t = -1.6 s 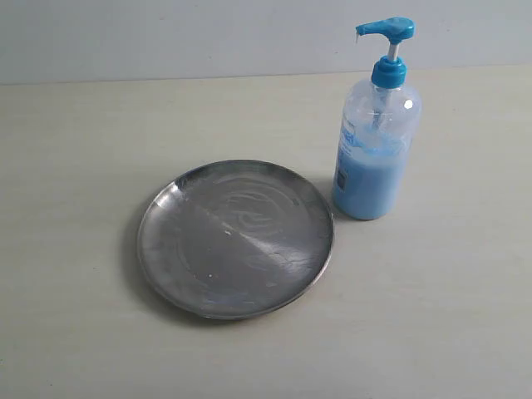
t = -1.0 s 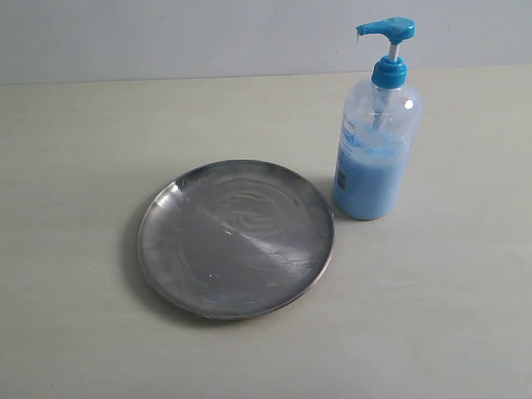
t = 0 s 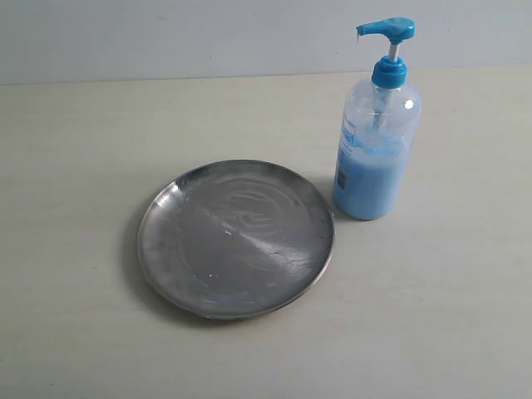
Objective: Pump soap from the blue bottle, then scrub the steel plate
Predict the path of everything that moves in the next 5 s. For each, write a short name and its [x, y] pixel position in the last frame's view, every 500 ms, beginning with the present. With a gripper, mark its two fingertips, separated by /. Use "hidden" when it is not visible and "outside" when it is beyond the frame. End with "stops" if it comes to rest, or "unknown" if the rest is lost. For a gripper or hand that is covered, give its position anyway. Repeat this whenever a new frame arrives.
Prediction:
robot's right gripper: outside outside outside outside outside outside [461, 177]/[462, 177] [434, 165]/[434, 165] [437, 157]/[438, 157] [406, 172]/[410, 171] [359, 165]/[433, 142]

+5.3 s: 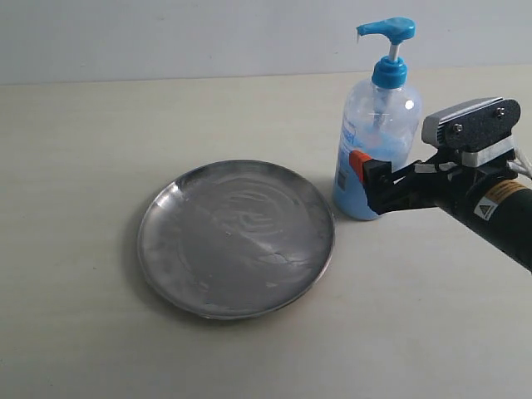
blue soap pump bottle: [377, 135] [377, 135] [377, 135] [377, 135] [370, 135] [364, 138] [350, 142] [345, 143] stops
robot's right gripper: [351, 159]/[422, 134] [344, 139]/[415, 116] [335, 134]/[403, 115] [337, 133]/[395, 116] [330, 139]/[386, 115] [325, 147]/[378, 114] [306, 157]/[357, 115] [304, 158]/[354, 115] stops

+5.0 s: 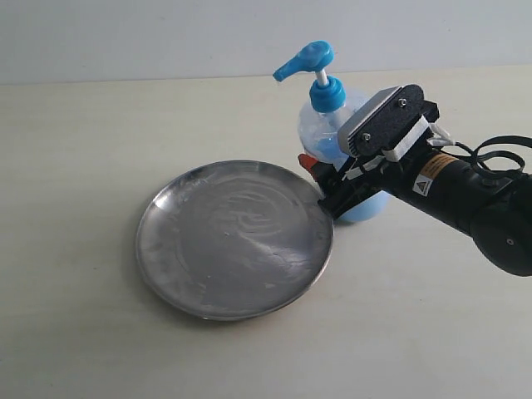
robot's left gripper: outside outside outside outside outside outside [36, 126]/[37, 126] [81, 93]/[82, 93] [175, 55]/[176, 55] [257, 28]/[258, 28] [300, 29]/[301, 29]

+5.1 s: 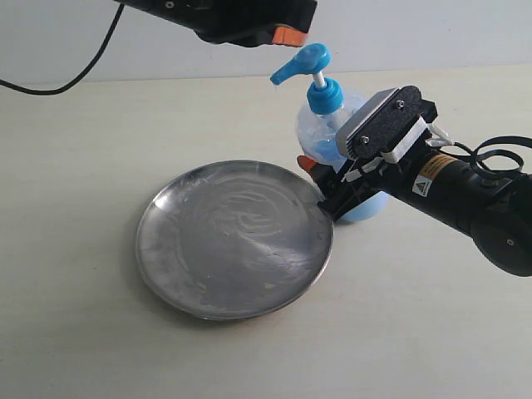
blue soap pump bottle: [342, 145] [342, 145] [343, 145] [343, 145] [344, 144] [345, 144] [346, 144] [345, 143] [336, 146] [354, 139] [371, 135]
robot's left gripper: [308, 32]/[309, 32] [319, 32]/[320, 32] [321, 40]/[321, 40] [324, 50]/[324, 51] [329, 58]/[329, 58] [330, 64]/[331, 64] [327, 70]/[328, 71] [328, 74]/[329, 74] outside outside outside
robot's right gripper: [301, 161]/[350, 115] [301, 161]/[349, 115] [301, 161]/[350, 115] [299, 163]/[347, 117] [299, 163]/[347, 117] [300, 162]/[348, 116] [300, 160]/[349, 115] [304, 157]/[354, 115] [295, 164]/[342, 117] [311, 149]/[366, 112] [330, 136]/[389, 114]

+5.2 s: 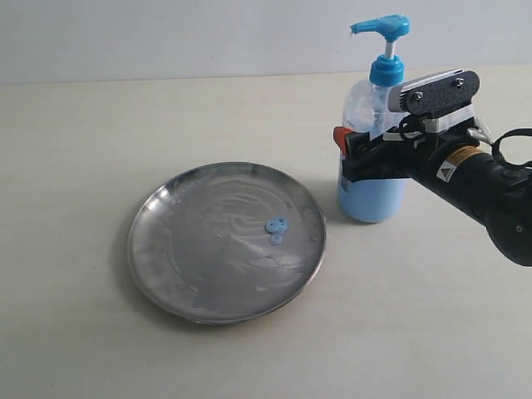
robot's left gripper: outside outside [40, 24]/[41, 25] [42, 27]/[43, 27] [42, 22]/[43, 23] [42, 22]/[43, 23] [53, 69]/[54, 69] [91, 122]/[92, 123] [166, 225]/[167, 225] [246, 226]/[247, 226] [272, 230]/[273, 230]
robot's right gripper: [335, 134]/[394, 115] [333, 131]/[392, 115] [328, 132]/[394, 108] [333, 117]/[404, 93] [346, 122]/[422, 91] [429, 170]/[510, 136] outside outside outside outside outside

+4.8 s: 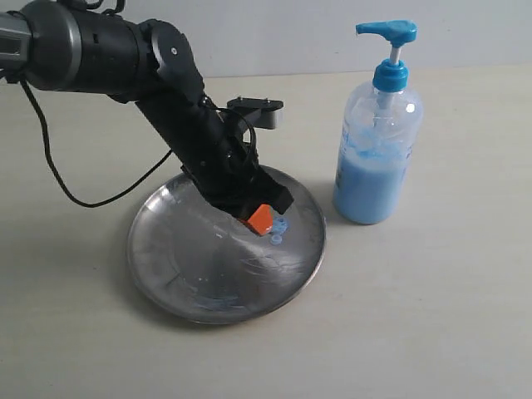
robot's left gripper: [269, 232]/[269, 232] [274, 223]/[275, 223] [277, 212]/[278, 212] [278, 221]/[279, 221] [271, 238]/[272, 238] [308, 235]/[309, 235] [280, 227]/[281, 228] [298, 221]/[298, 222] [270, 242]/[271, 242] [294, 229]/[294, 230] [280, 226]/[281, 226]

